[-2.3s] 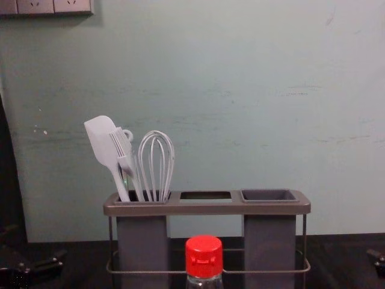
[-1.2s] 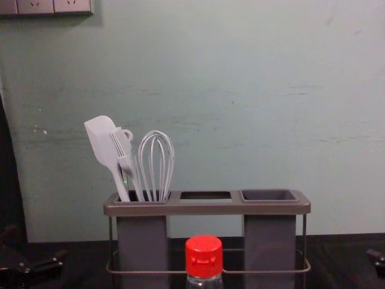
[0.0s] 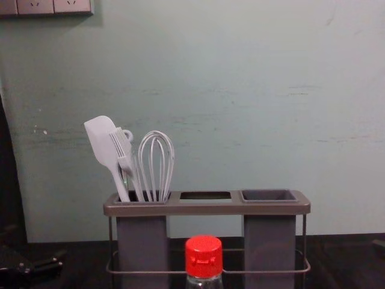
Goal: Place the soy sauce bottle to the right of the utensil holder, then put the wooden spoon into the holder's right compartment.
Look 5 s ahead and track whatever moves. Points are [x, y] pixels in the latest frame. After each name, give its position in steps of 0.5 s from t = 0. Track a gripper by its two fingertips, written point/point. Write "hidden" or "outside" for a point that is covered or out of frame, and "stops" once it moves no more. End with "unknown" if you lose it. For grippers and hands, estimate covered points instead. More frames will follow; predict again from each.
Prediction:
robot's right gripper: [378, 248]/outside [377, 263]/outside [336, 280]/[360, 236] [261, 281]/[286, 238] outside/[252, 248] outside/[226, 249] outside/[213, 246] outside/[212, 246] [189, 279]/[206, 253] [194, 275]/[205, 257] [195, 269]/[206, 251]

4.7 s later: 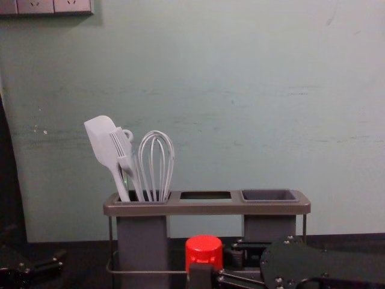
soy sauce bottle with red cap: [204, 265] [231, 253] [300, 245] [379, 261] [372, 242] [349, 239] [337, 239] [334, 241] stops
robot's right gripper: [194, 275]/[205, 257] [207, 247]/[218, 230] [298, 211]/[306, 195] outside [376, 189]/outside [340, 190]/[350, 183] [330, 192]/[341, 186] [327, 198]/[337, 191] [326, 200]/[337, 193] [320, 203]/[341, 190] [327, 199]/[357, 181]

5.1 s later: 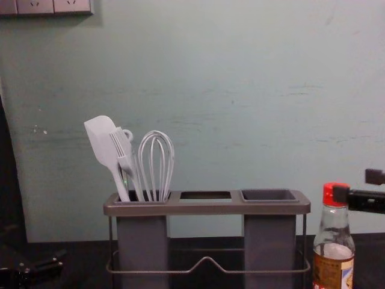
robot's right gripper: [334, 194]/[365, 176] [368, 154]/outside [295, 228]/[317, 196] outside outside outside outside outside outside outside outside

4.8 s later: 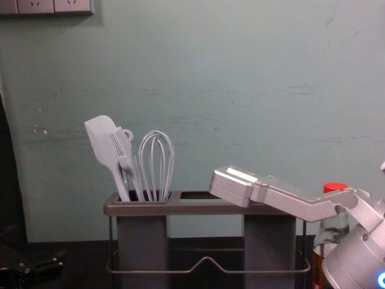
wooden spoon: hidden hidden hidden [238, 278] [251, 215] [263, 151] [276, 88] [269, 93] [262, 98] [259, 106] [263, 119]
robot's right gripper: outside outside outside outside [226, 222]/[251, 184] [248, 115]/[276, 86] [248, 55]/[280, 34] [242, 49]/[274, 29] [237, 63]/[266, 44] [233, 84]/[261, 65] [241, 94]/[269, 75]

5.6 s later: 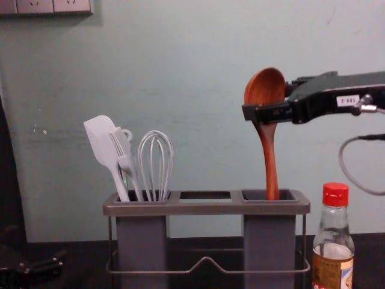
wooden spoon: [267, 135] [261, 164] [256, 183] [255, 188] [251, 186] stops
robot's right gripper: [248, 112]/[275, 92] [241, 145]/[268, 123] [237, 166]/[264, 143] [239, 174]/[266, 151] [237, 177]/[268, 150] [239, 174]/[272, 147] [259, 152]/[297, 124] [292, 169]/[337, 139] [326, 223]/[380, 195] [340, 236]/outside [338, 238]/outside

